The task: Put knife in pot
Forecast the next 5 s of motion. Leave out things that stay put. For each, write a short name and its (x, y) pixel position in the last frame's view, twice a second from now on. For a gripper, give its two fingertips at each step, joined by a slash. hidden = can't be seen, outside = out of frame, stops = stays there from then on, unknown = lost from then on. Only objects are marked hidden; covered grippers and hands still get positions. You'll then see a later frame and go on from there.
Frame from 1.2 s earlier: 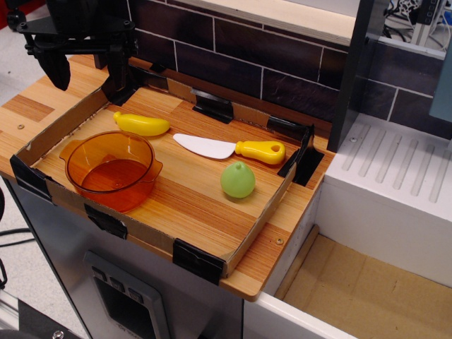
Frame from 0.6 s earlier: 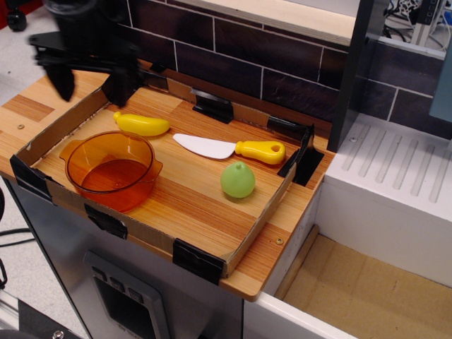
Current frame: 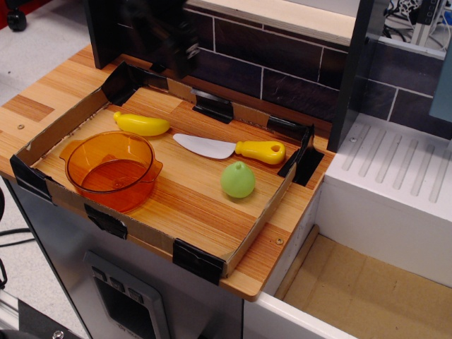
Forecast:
toy knife with white blade and yellow handle: (231, 148) (231, 148) (231, 148) (231, 148) (231, 148) (231, 148) (230, 150) (226, 147) (218, 122) (189, 111) (147, 125)
black robot gripper: (146, 51)/(178, 76) (204, 57)/(218, 90) (235, 88)/(243, 119) (256, 113)/(262, 143) (264, 129)/(270, 159) (261, 138)/(266, 168) (261, 148)/(265, 171) (259, 145)/(262, 162) (252, 119)/(254, 134) (224, 108)/(225, 124) (181, 125)/(180, 141)

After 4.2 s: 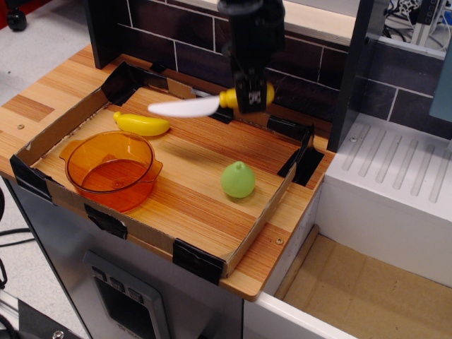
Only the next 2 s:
toy knife with white blade and yellow handle: (213, 103) (172, 117) (131, 130) (104, 142) (86, 152)
black robot gripper: (249, 97)/(251, 113) (206, 115)/(207, 131) (163, 132)/(163, 148) (136, 145)/(134, 161) (120, 155)/(116, 172)

